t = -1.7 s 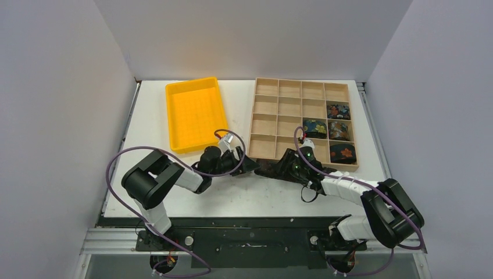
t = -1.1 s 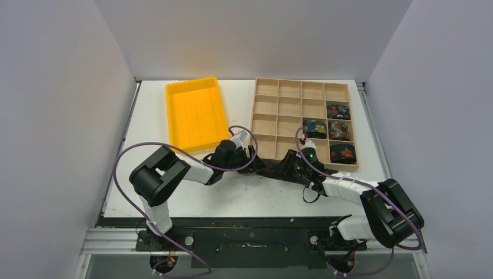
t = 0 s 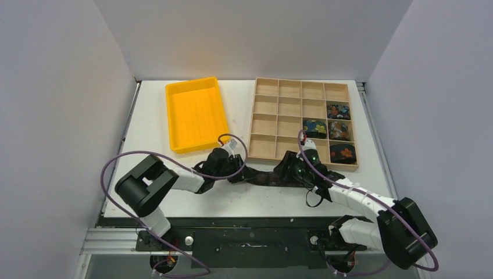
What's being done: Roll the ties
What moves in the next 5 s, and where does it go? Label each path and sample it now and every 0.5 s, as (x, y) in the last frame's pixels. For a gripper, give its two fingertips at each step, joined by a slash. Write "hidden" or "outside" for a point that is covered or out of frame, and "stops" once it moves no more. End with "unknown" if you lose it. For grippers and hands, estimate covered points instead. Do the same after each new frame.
dark patterned tie: (269, 178) (259, 177) (253, 177) (255, 178) (259, 179) stops
robot's left gripper: (252, 176)/(255, 175) (219, 177)/(223, 177) (206, 179)/(211, 179) (216, 175)/(221, 176) (227, 173)/(233, 175) (229, 175)/(241, 179) (235, 175)/(251, 180) (243, 177)/(260, 182) (234, 170)/(253, 173) (203, 171)/(220, 165) (216, 178)/(230, 171)
robot's right gripper: (274, 170)/(284, 171) (276, 172)/(286, 173) (279, 178)/(289, 179) (280, 183)/(290, 184) (280, 184)/(290, 185) (280, 183)/(290, 185) (281, 183)/(292, 185) (282, 184)/(292, 186) (279, 179)/(291, 180) (263, 177)/(275, 176) (248, 175)/(258, 175)

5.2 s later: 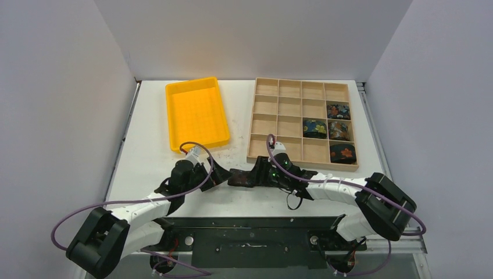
robot's left gripper: (219, 180)/(232, 174) (219, 179)/(233, 173) (210, 172)/(222, 165) (218, 180)/(233, 174) (223, 178)/(237, 172) (224, 179)/(236, 175) (231, 176)/(241, 173) (238, 178)/(241, 178) (238, 177)/(242, 177) (230, 176)/(235, 176) (223, 172)/(228, 172)
robot's right gripper: (247, 176)/(256, 176) (250, 177)/(262, 176) (248, 169)/(265, 166) (248, 177)/(260, 175) (246, 179)/(256, 177) (246, 176)/(254, 175) (248, 177)/(257, 176) (252, 176)/(262, 175) (275, 173)/(282, 173) (273, 182)/(278, 183) (277, 187)/(289, 188)

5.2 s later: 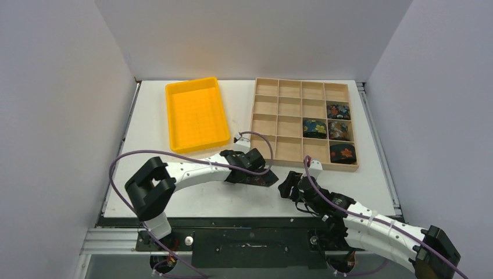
dark patterned tie: (253, 177) (259, 179) (263, 180) (266, 180) (268, 179) (268, 178) (262, 173) (257, 171) (259, 171) (263, 170) (265, 170)
robot's left gripper: (223, 171)/(227, 173) (231, 170)/(236, 173) (236, 170)/(246, 175) (244, 174)/(255, 179) (254, 174)/(268, 180) (255, 174)/(273, 182) (235, 167)/(257, 173) (209, 171)/(229, 168) (218, 168)/(236, 166) (229, 171)/(246, 170) (239, 172)/(254, 168)
robot's right gripper: (279, 187)/(292, 188) (282, 188)/(295, 190) (282, 189)/(295, 191) (282, 189)/(295, 191) (282, 188)/(295, 191) (281, 188)/(297, 191) (270, 181)/(287, 182) (256, 172)/(274, 171) (266, 171)/(282, 172) (270, 172)/(285, 174) (272, 171)/(286, 173)

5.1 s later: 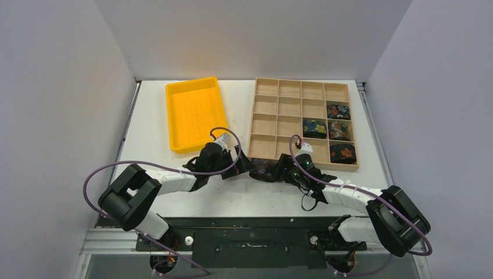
dark patterned tie: (265, 170) (266, 170) (266, 171) (268, 172) (269, 174) (268, 173) (269, 174) (271, 175) stops
robot's left gripper: (240, 171)/(256, 166) (247, 174)/(262, 168) (250, 173)/(264, 166) (241, 174)/(258, 166) (228, 171)/(244, 164) (235, 175)/(249, 168) (240, 176)/(254, 170) (248, 174)/(262, 170) (255, 172)/(270, 169) (262, 171)/(276, 169) (267, 173)/(277, 171)
robot's right gripper: (272, 171)/(286, 173) (273, 171)/(287, 174) (274, 171)/(287, 174) (278, 175)/(295, 179) (273, 164)/(287, 164) (265, 176)/(274, 176) (274, 177)/(282, 178) (276, 178)/(284, 179) stops

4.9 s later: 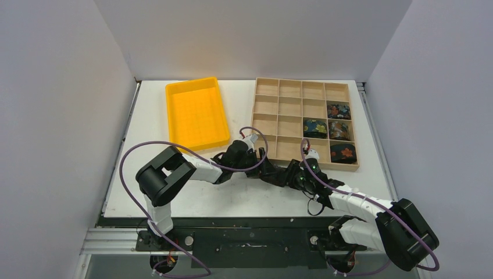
dark patterned tie: (275, 175) (275, 175) (273, 177) (261, 177) (242, 173) (232, 174) (230, 173) (227, 172) (226, 170) stops
wooden compartment tray: (303, 123) (305, 122) (305, 122) (305, 122) (305, 122) (301, 122) (287, 127) (274, 131) (268, 132) (266, 132) (264, 133)
yellow plastic bin: (197, 115) (197, 115) (197, 115) (197, 115) (197, 115) (197, 115) (195, 114) (190, 113) (186, 112) stops
rolled tie with yellow flower: (314, 128) (317, 127) (317, 127) (317, 127) (317, 127) (314, 128) (300, 136) (286, 141) (280, 142) (276, 141) (272, 141)
rolled tie with red flower: (343, 153) (345, 153) (345, 153) (345, 153) (345, 153) (340, 154) (324, 163) (309, 170) (302, 170) (298, 171) (294, 171)
rolled brown floral tie: (339, 130) (341, 129) (341, 129) (341, 129) (341, 129) (338, 132) (324, 141) (311, 147) (305, 148) (301, 148) (298, 147)
rolled blue and red floral tie: (338, 112) (340, 110) (340, 110) (340, 110) (340, 110) (338, 112) (327, 121) (315, 127) (309, 128) (305, 127) (302, 127)
robot's left gripper: (266, 173)/(276, 171) (269, 173)/(276, 172) (270, 176)/(273, 175) (260, 177)/(263, 177) (233, 168)/(237, 168) (226, 173)/(229, 173) (225, 174)/(228, 174) (221, 170)/(225, 170) (219, 171)/(223, 171) (218, 170)/(222, 170) (220, 167)/(225, 167)
robot's right gripper: (280, 178)/(286, 180) (280, 178)/(286, 180) (278, 179)/(290, 182) (290, 164)/(309, 168) (296, 147)/(311, 152) (295, 154)/(304, 155) (277, 161)/(283, 162) (259, 169)/(264, 168) (253, 167)/(258, 166) (243, 166)/(255, 162) (284, 145)/(302, 147)

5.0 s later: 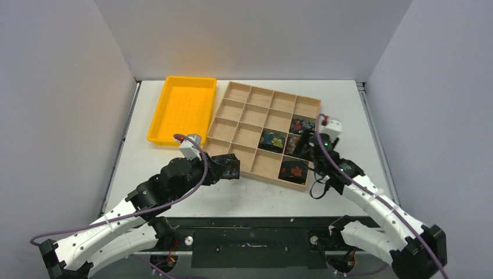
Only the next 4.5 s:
dark patterned tie: (226, 166) (233, 168) (235, 171) (238, 173) (240, 175) (242, 177) (254, 170) (270, 160) (281, 153) (279, 154)
rolled tie with yellow flower: (272, 141) (272, 141) (272, 141) (272, 140) (274, 136) (276, 132) stops
rolled tie with red flower: (293, 171) (293, 171) (293, 171) (294, 170) (297, 165) (300, 159) stops
rolled brown floral tie: (297, 147) (297, 147) (297, 147) (298, 146) (299, 141) (300, 135) stops
rolled blue and red floral tie: (302, 127) (302, 127) (302, 127) (302, 126) (302, 121) (301, 116) stops
robot's left gripper: (221, 166)/(226, 166) (229, 168)/(233, 168) (230, 171)/(234, 172) (232, 172)/(236, 173) (234, 174)/(238, 175) (236, 175)/(240, 176) (242, 166)/(246, 167) (270, 151)/(273, 151) (277, 144)/(280, 143) (271, 151)/(275, 149)
robot's right gripper: (295, 144)/(312, 149) (313, 152)/(326, 160) (312, 150)/(317, 152) (309, 153)/(314, 154) (311, 150)/(314, 150) (313, 141)/(316, 140) (315, 136)/(337, 139) (322, 129)/(343, 142) (315, 147)/(336, 157) (313, 150)/(334, 160)

